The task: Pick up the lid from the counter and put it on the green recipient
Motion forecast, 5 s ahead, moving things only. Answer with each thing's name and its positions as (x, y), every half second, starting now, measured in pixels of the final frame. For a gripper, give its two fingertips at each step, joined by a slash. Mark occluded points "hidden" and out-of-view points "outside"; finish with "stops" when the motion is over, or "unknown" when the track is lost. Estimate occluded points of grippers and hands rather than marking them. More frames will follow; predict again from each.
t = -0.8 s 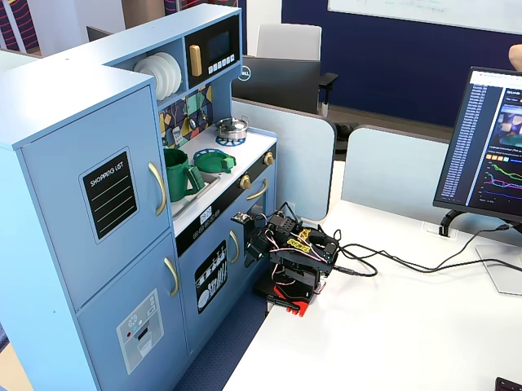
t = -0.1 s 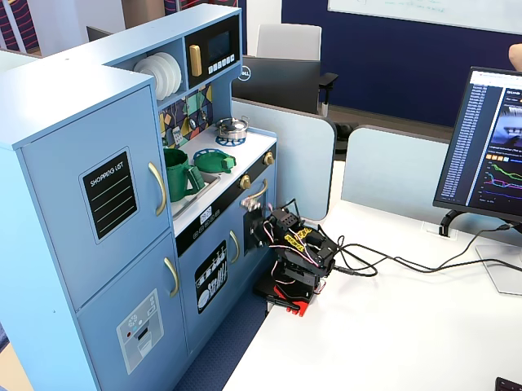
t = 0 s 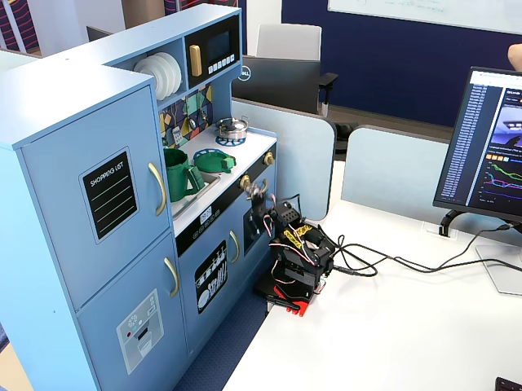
green lid: (214, 162) (214, 162) (214, 162) (214, 162) (209, 154) (196, 135) (177, 146) (175, 150) (175, 153) stops
black robot gripper: (246, 233)/(250, 231) (232, 178)/(239, 178) (227, 171)/(235, 171) (222, 165)/(231, 163) (215, 153)/(225, 151) (204, 134)/(214, 131) (184, 143)/(193, 138) (180, 147)/(190, 142) (178, 151)/(188, 145) (176, 155)/(187, 146) (181, 168)/(191, 155)

